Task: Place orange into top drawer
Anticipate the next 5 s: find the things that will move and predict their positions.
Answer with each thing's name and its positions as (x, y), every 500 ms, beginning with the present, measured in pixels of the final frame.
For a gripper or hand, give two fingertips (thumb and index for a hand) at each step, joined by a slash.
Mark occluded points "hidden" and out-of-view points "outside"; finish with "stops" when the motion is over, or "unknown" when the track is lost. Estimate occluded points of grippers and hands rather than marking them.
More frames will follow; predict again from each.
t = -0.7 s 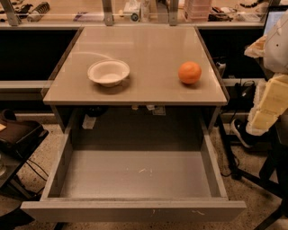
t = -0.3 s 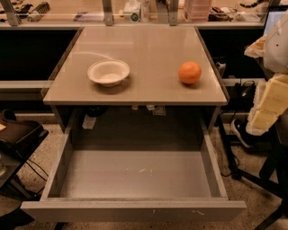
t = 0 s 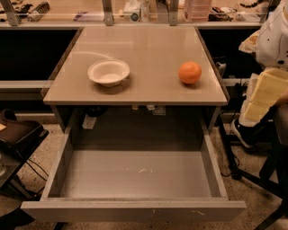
robot gripper with yellow fingers: (246, 123)/(240, 48) (234, 113)/(230, 44) (225, 93)/(226, 31) (219, 77)/(223, 20) (214, 76)/(218, 23) (209, 75)/(213, 26) (200, 80)/(207, 39) (193, 86)/(199, 50) (189, 88)/(196, 55) (188, 86)/(194, 57) (187, 84)/(191, 62)

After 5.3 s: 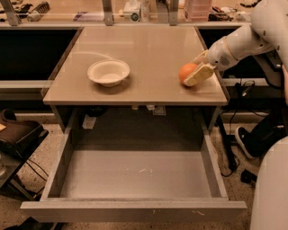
orange: (190, 75) (199, 75) (206, 86) (207, 106) (200, 112) (177, 137) (167, 152) (167, 154) (164, 158) (162, 160) (162, 161)
robot gripper with yellow fingers: (186, 83)/(189, 64) (196, 86)/(199, 62) (203, 102)/(206, 68) (204, 121)/(206, 88) (196, 128)/(199, 94) (173, 151)/(175, 122) (164, 166)/(166, 138) (163, 167)/(165, 140) (159, 171)/(162, 146) (158, 174)/(161, 149) (158, 174)/(161, 150)
human hand: outside outside outside outside (282, 56)/(286, 51) (273, 52)/(279, 48) (273, 51)/(280, 49) (276, 52)/(282, 49) stops

